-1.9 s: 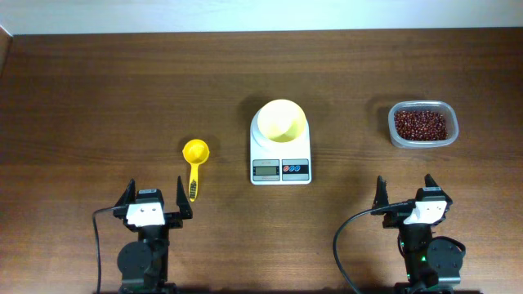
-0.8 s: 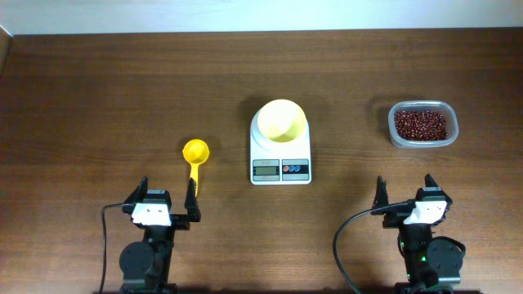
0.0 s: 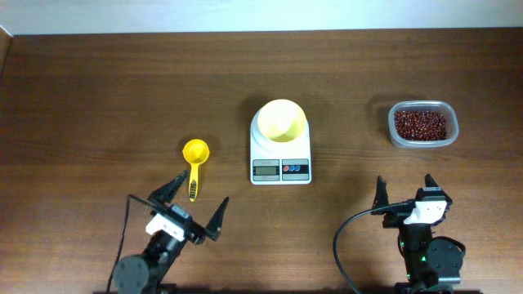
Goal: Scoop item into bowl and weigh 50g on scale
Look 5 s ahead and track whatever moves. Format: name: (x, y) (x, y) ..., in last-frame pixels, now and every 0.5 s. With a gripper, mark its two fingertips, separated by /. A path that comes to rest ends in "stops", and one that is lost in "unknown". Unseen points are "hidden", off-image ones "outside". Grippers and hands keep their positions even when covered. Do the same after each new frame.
yellow measuring scoop: (195, 162) (195, 162) (195, 162) (195, 162) (196, 162) (196, 162) (198, 156) (201, 148) (203, 139) (234, 110) (275, 88)
robot's left gripper: (188, 172)/(227, 196) (165, 160)/(209, 176) (168, 167)/(205, 162) (175, 181)/(204, 174) (190, 180)/(209, 173) (197, 185)/(212, 178) (200, 184)/(206, 181) (201, 187)/(201, 187) (214, 160)/(214, 160) (245, 136)/(245, 136) (325, 102)/(325, 102)
robot's right gripper: (380, 178)/(424, 176) (380, 178)/(424, 176) (380, 178)/(424, 176) (380, 178)/(424, 176) (380, 178)/(424, 176) (380, 178)/(424, 176) (380, 178)/(424, 176) (380, 178)/(424, 176) (380, 178)/(424, 176) (347, 197)/(381, 173) (380, 200)/(394, 171)

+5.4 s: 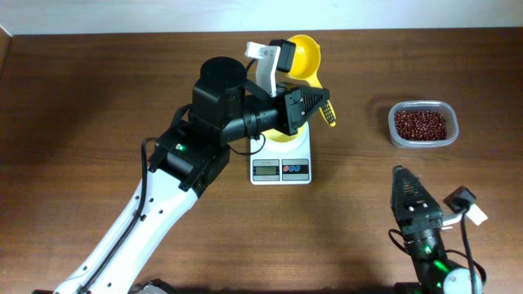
yellow measuring scoop: (309, 70) (318, 74) (337, 84) (346, 89) (351, 91) (352, 92) (352, 90) (353, 97) (351, 132) (362, 148) (374, 159)
robot's left gripper: (328, 94)/(328, 94) (343, 97)/(343, 97) (365, 105)/(365, 105) (368, 117)/(368, 117) (369, 116)/(369, 116) (373, 118)/(373, 118) (373, 117)/(373, 117) (346, 135)/(375, 133) (272, 148)/(313, 147) (267, 147)/(310, 145) (266, 147)/(309, 146)
robot's right gripper: (402, 171)/(397, 168) (380, 148)/(378, 150) (373, 132)/(361, 139) (373, 131)/(366, 135) (373, 131)/(366, 136) (373, 132)/(368, 135) (370, 133)/(370, 133) (369, 123)/(369, 123) (363, 162)/(363, 162) (382, 172)/(382, 172) (389, 180)/(389, 181)

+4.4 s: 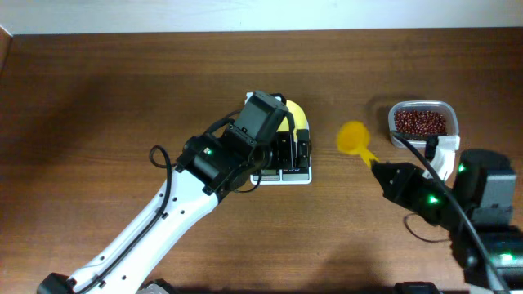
yellow measuring scoop: (360, 147) (372, 158) (384, 169) (380, 174) (368, 177) (366, 171) (357, 166) (354, 166) (351, 157) (351, 142) (397, 88)
robot's left gripper: (267, 147)/(310, 146) (266, 147)/(309, 145) (266, 147)/(309, 146) (266, 147)/(309, 146) (244, 133)/(289, 139) (226, 131)/(269, 132) (199, 124)/(242, 118) (155, 137)/(196, 119) (157, 137)/(197, 120) (174, 135)/(207, 122) (225, 141)/(253, 143)
robot's right gripper: (375, 170)/(375, 170) (389, 179)/(389, 180) (395, 187)/(396, 187) (393, 185)/(394, 185) (378, 190)/(378, 190) (377, 185)/(378, 185) (364, 176)/(364, 176) (364, 175)/(364, 175) (362, 161)/(362, 161) (358, 151)/(358, 151) (407, 105)/(408, 105)

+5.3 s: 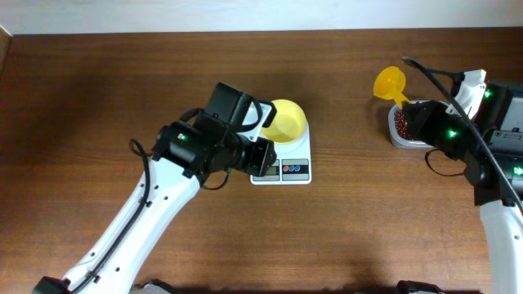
yellow measuring scoop: (395, 91) (394, 92) (393, 98) (393, 97) (388, 100) (385, 108) stops
robot's left gripper: (258, 152)/(275, 157) (272, 173)/(272, 173) (271, 152)/(271, 152) (249, 121)/(249, 121) (264, 126)/(264, 126) (266, 141)/(266, 141) (264, 154)/(264, 154) (275, 154)/(275, 154) (283, 154)/(283, 154) (295, 162)/(295, 162) (300, 162)/(300, 162)
robot's right gripper: (406, 109)/(406, 109) (406, 109)/(406, 109) (404, 114)/(404, 114) (405, 113)/(405, 113) (400, 115)/(400, 115) (397, 124)/(397, 124) stops

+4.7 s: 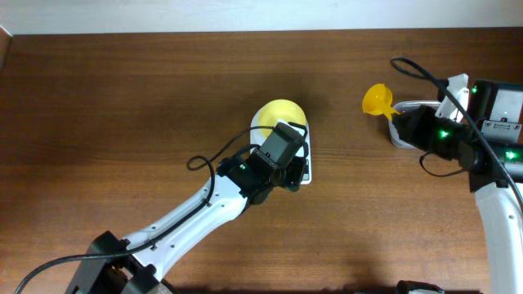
robot's left gripper: (294, 164)/(294, 164) (299, 162)/(299, 162) (290, 158)/(290, 158) (266, 162)/(266, 162) (278, 164)/(278, 164) (280, 169)/(280, 169) (288, 163)/(288, 163) stops

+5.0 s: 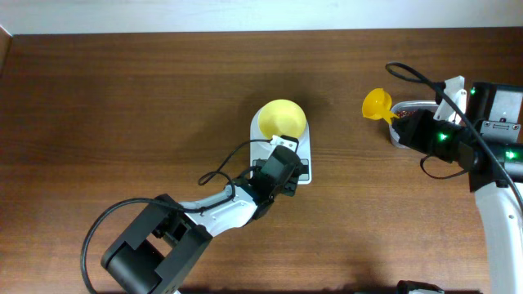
yellow measuring scoop: (383, 112) (383, 112) (383, 112) (383, 113) (383, 115) (381, 115) (378, 113) (375, 111) (441, 82) (442, 84) (446, 77)
robot's left gripper: (287, 166)/(287, 166) (287, 167)/(287, 167) (287, 167)/(287, 167) (285, 169)/(285, 169) (285, 170)/(285, 170) (281, 169)/(283, 169) (173, 161)/(219, 164) (153, 163)/(197, 157) stops
robot's right gripper: (396, 124)/(396, 124) (396, 124)/(396, 124) (396, 124)/(396, 124) (395, 125)/(396, 125) (395, 128)/(395, 128) (394, 129)/(395, 129) (389, 130)/(389, 130) (390, 122)/(390, 122) (451, 100)/(451, 100) (451, 100)/(451, 100) (456, 93)/(456, 93)

